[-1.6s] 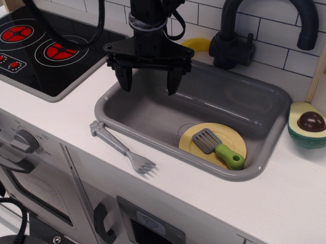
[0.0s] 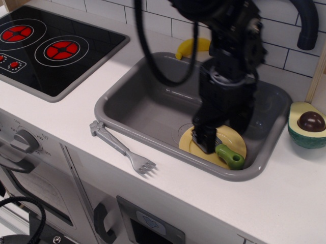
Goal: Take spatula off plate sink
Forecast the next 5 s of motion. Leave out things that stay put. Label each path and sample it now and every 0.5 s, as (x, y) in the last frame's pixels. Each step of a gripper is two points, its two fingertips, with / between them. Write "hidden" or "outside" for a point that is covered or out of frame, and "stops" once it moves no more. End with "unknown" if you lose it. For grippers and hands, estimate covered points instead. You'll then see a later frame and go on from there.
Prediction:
green-handled spatula: (219, 149) (219, 149) (219, 149) (218, 146) (213, 133) (208, 119) (199, 111) (185, 110) (167, 100) (159, 106) (158, 116)
black robot gripper: (209, 153)/(240, 134) (217, 161)/(247, 142) (214, 165)/(242, 146) (217, 167)/(241, 153) (215, 153)/(234, 141) (212, 138)/(228, 128) (200, 129)/(216, 122) (177, 127)/(194, 124) (156, 115)/(173, 118) (144, 111)/(170, 118) (139, 101)/(178, 107)

